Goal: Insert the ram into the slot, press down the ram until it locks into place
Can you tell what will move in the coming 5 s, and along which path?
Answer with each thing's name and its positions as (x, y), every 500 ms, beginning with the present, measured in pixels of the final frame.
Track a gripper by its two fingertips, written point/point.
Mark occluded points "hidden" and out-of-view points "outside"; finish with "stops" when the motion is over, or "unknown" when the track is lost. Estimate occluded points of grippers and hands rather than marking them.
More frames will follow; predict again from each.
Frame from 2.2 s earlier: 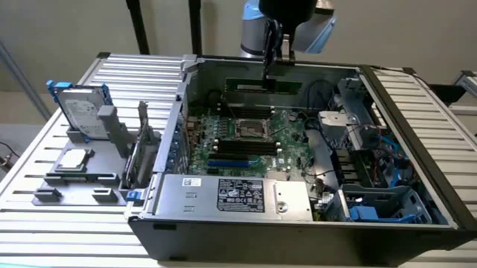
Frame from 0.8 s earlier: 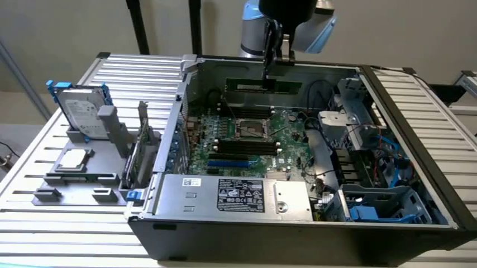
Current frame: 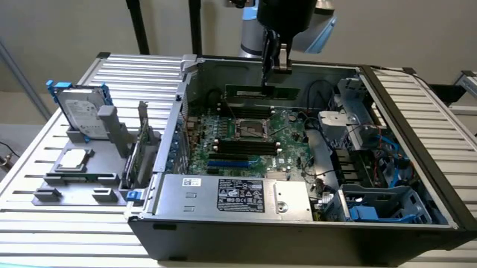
green RAM stick: (262, 92) (261, 95) (260, 99) (259, 103) (258, 108) (257, 111) (256, 115) (255, 119) (254, 122) (253, 125) (253, 128)
black robot gripper: (267, 95)/(266, 90) (266, 98)/(265, 93) (265, 102)/(264, 97) (264, 106)/(263, 101) (262, 110)/(262, 106) (262, 114)/(261, 109) (261, 117)/(260, 113) (260, 121)/(259, 116) (259, 124)/(258, 120) (258, 127)/(258, 123) (258, 130)/(257, 126)

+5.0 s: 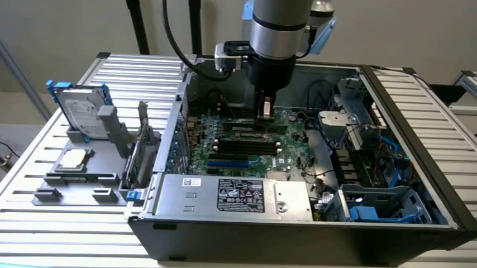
green RAM stick: (253, 128) (252, 131) (251, 134) (250, 138) (250, 140) (249, 141) stops
black robot gripper: (258, 130)/(257, 126) (257, 134)/(256, 129) (256, 137)/(255, 132) (255, 140)/(255, 135) (254, 142)/(254, 138) (254, 143)/(254, 139) stops

